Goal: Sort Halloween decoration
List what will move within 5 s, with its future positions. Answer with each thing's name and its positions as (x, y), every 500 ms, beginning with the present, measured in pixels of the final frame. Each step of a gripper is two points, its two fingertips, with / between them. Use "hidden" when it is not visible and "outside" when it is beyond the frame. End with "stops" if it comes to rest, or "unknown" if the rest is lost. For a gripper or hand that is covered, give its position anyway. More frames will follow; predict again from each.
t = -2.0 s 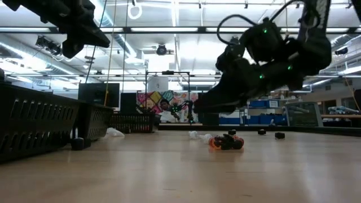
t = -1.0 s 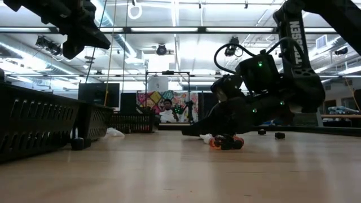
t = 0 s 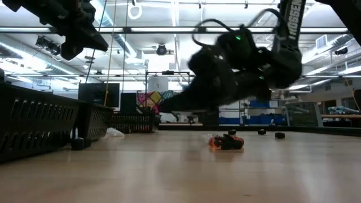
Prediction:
small black decoration: (232, 133) (232, 133) (232, 133) (232, 133) (232, 133) (232, 133) (232, 133) (232, 133) (232, 133) (223, 126) (215, 119)
robot's left gripper: (107, 49)/(108, 46) (97, 59)/(98, 56) (84, 70)/(85, 67) (76, 73)/(77, 70) (76, 72)/(76, 70) (96, 61)/(97, 59) (101, 59)/(102, 57) (105, 55)/(105, 53) stops
robot's right gripper: (159, 108)/(158, 109) (104, 72)/(104, 74) (48, 83)/(50, 85) (43, 94)/(51, 100) (102, 48)/(103, 56) (220, 87)/(221, 90) (262, 118)/(264, 120) (246, 111)/(250, 113) (226, 119)/(230, 120) (224, 137)/(227, 136) (223, 133)/(224, 133)

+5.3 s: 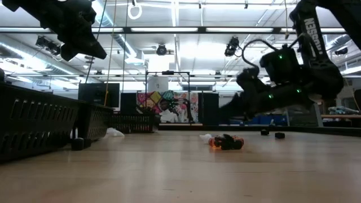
small black decoration: (210, 116) (169, 127) (128, 138) (122, 140) (122, 140) (121, 140) (120, 140) (120, 136) (117, 104) (77, 66) (21, 65)
robot's right gripper: (211, 115)/(211, 116) (169, 87)/(169, 87) (124, 63)/(124, 63) (129, 81)/(131, 87) (122, 123)/(124, 126) (121, 144)/(122, 143) (124, 147)/(124, 147) (125, 139)/(125, 139) (123, 113)/(123, 113) (100, 42)/(100, 44) (24, 84)/(27, 85)

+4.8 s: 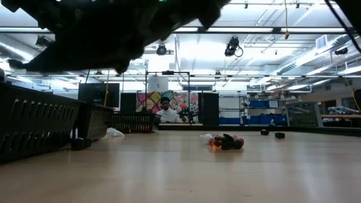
orange translucent pumpkin: (236, 142) (236, 142) (236, 142) (236, 142) (236, 142) (236, 142) (237, 142) (239, 142) hidden hidden (179, 92)
black toy spider: (230, 143) (230, 143) (230, 143) (230, 143) (230, 143) (230, 143) (231, 144) (233, 144) (239, 144) stops
robot's left gripper: (103, 58)/(104, 56) (104, 57)/(104, 55) (105, 55)/(106, 53) (105, 49)/(106, 46) stops
robot's right gripper: (41, 65)/(43, 67) (37, 94)/(41, 95) (45, 82)/(59, 89) (104, 39)/(109, 48) (216, 72)/(216, 81) (233, 113)/(230, 119) (242, 119)/(232, 122) (239, 145)/(231, 144) (245, 151)/(238, 149) (239, 143)/(233, 142) (185, 98)/(184, 100)

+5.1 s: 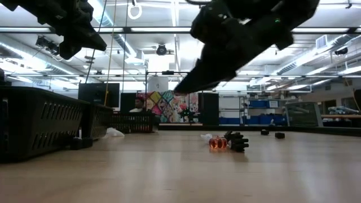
small black decoration: (265, 133) (265, 133) (265, 133) (265, 133) (265, 133) (265, 133) (265, 133) (265, 133) (261, 131) (256, 130) (232, 115)
robot's left gripper: (105, 49)/(106, 46) (105, 49)/(106, 46) (105, 50)/(106, 48) (104, 53)/(106, 50) (112, 43)/(114, 38) (117, 50)/(118, 47) (121, 55)/(122, 53) stops
robot's right gripper: (177, 92)/(176, 95) (154, 70)/(156, 72) (134, 98)/(137, 99) (134, 98)/(140, 101) (207, 80)/(212, 82) (250, 106)/(256, 108) (257, 124)/(269, 124) (261, 135)/(270, 135) (262, 135)/(263, 135) (259, 134)/(259, 134) (233, 119)/(234, 119)

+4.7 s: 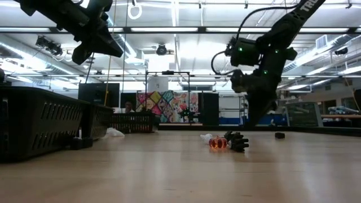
small black decoration: (248, 126) (221, 108) (159, 80) (39, 55) hidden hidden hidden hidden hidden hidden hidden
black toy spider: (232, 138) (232, 138) (232, 138) (232, 138) (232, 138) (232, 138) (232, 138) (232, 138) (232, 138) (232, 138) (221, 127)
robot's left gripper: (121, 55)/(122, 53) (121, 55)/(122, 53) (121, 55)/(122, 53) (118, 59)/(119, 57) (113, 64)/(114, 62) (109, 69)/(110, 67) (107, 69)/(108, 67) stops
robot's right gripper: (249, 128)/(249, 128) (223, 110)/(224, 111) (164, 83)/(164, 84) (52, 58)/(53, 59) (43, 62)/(55, 78) (122, 47)/(126, 59) (251, 105)/(250, 107) (263, 103)/(253, 110) (245, 131)/(236, 134) (242, 147)/(233, 146) (237, 146)/(236, 146)

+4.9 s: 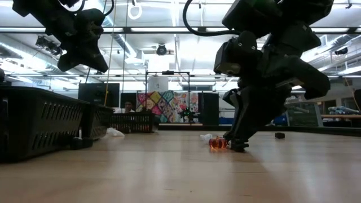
orange translucent pumpkin: (218, 143) (217, 144) (217, 144) (217, 144) (217, 144) (217, 144) (217, 144) (217, 144) (215, 142) (210, 140) (204, 142)
black toy spider: (231, 138) (184, 82) (104, 73) (24, 64) hidden hidden hidden hidden hidden hidden hidden
robot's left gripper: (106, 70)/(107, 69) (106, 67)/(107, 65) (108, 60)/(109, 57) (98, 56)/(99, 53) (96, 56)/(97, 53) (94, 58)/(95, 55) (78, 76)/(79, 74) (90, 75)/(92, 73) (90, 76)/(91, 74) (87, 77)/(89, 76) (87, 78)/(88, 76)
robot's right gripper: (237, 147)/(235, 147) (195, 89)/(194, 90) (151, 55)/(151, 57) (44, 70)/(47, 73) (34, 110)/(43, 113) (55, 62)/(65, 70) (164, 71)/(167, 76) (237, 95)/(231, 104) (222, 135)/(214, 135) (219, 151)/(214, 148) (208, 150)/(205, 149)

